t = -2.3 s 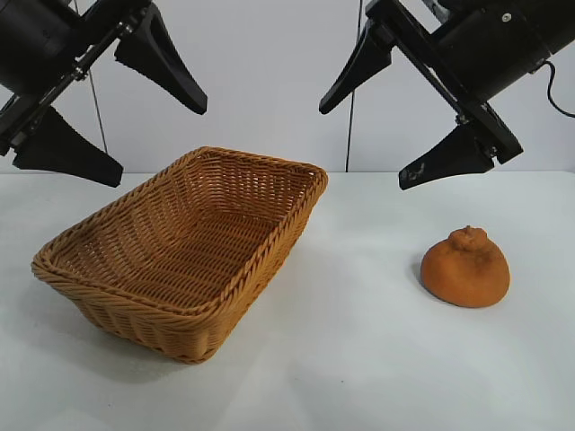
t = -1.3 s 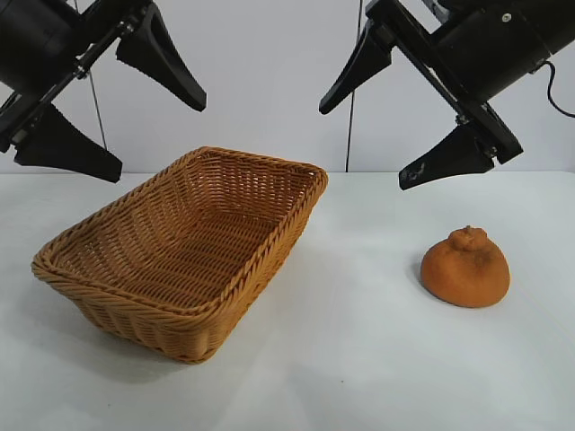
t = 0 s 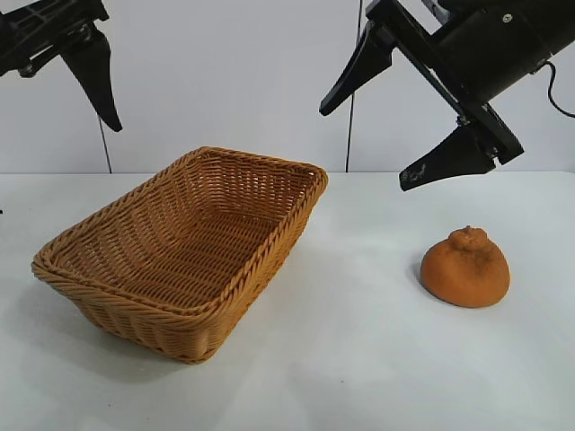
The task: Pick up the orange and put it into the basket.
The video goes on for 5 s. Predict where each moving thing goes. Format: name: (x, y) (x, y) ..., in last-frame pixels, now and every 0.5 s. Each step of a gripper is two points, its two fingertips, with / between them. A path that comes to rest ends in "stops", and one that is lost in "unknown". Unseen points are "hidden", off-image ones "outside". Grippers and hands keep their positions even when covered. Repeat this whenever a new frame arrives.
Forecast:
brown wicker basket: (182, 251) (182, 251) (182, 251) (190, 245) (219, 220) (219, 193) (219, 196) (218, 199) (212, 217) (217, 234) (222, 251)
robot's left gripper: (12, 194)/(93, 143) (64, 291)/(134, 245) (94, 344)/(153, 297) (109, 328)/(132, 309) (131, 292)/(138, 286) (113, 235)/(120, 229) (84, 241)/(91, 237) (88, 214)/(96, 210) (79, 213)/(88, 211) (81, 211)/(89, 208) (110, 240)/(117, 238)

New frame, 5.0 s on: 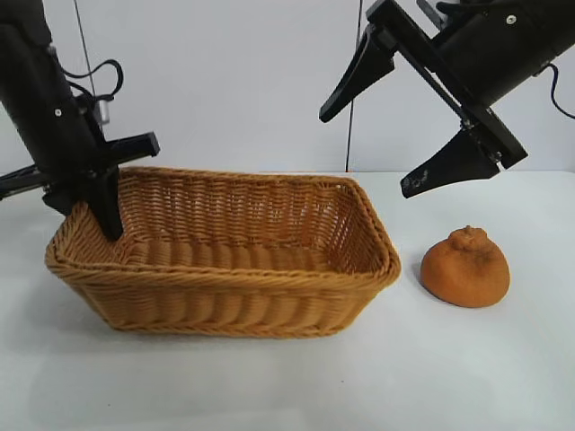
brown wicker basket: (223, 252) (227, 265) stops
robot's left gripper: (110, 247)/(117, 245) (107, 270)/(128, 265) (84, 231)/(138, 219) outside/(46, 141) outside/(2, 146) outside outside stops
robot's right gripper: (338, 142)/(389, 187) (338, 142)/(389, 188) (338, 142)/(389, 187) (339, 144)/(390, 189) (340, 144)/(391, 189) (340, 145)/(392, 189) (340, 145)/(392, 190) (340, 146)/(392, 191) (345, 157)/(399, 199) (378, 156)/(438, 189) (476, 167)/(544, 177)

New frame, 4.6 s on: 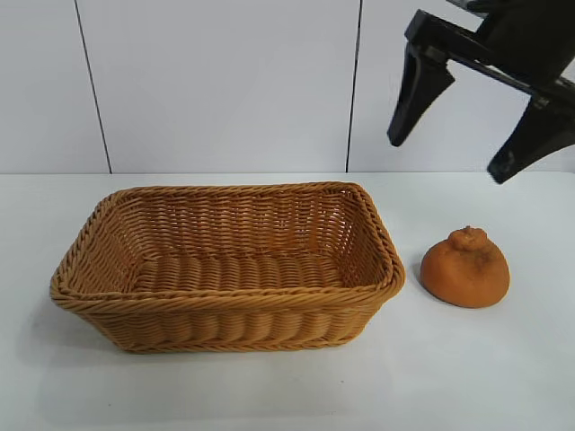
orange with knobby top: (464, 268) (464, 268) (464, 268) (471, 226) (484, 145) (372, 131) (266, 199) (262, 251) (263, 261) stops
robot's right gripper: (417, 158)/(482, 180) (479, 174)/(546, 186) (452, 253)/(512, 265) (476, 276)/(484, 277) (497, 160)/(500, 161) (378, 134)/(381, 135) (273, 208)/(277, 208) (269, 259)/(272, 260) (246, 252)/(295, 261) (261, 148)/(317, 154) (394, 126)/(451, 124)

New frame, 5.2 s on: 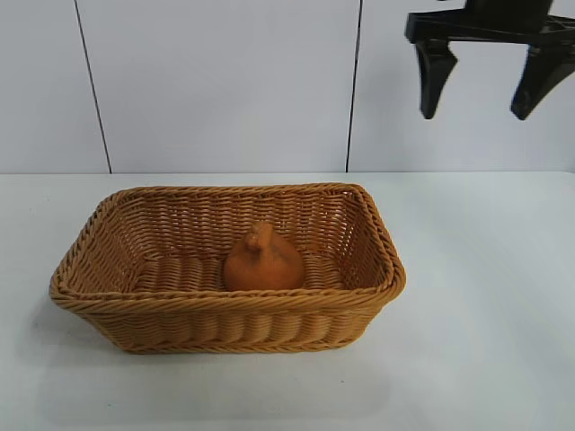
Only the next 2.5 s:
robot's right gripper: (445, 123)/(502, 122) (545, 120)/outside outside outside outside outside

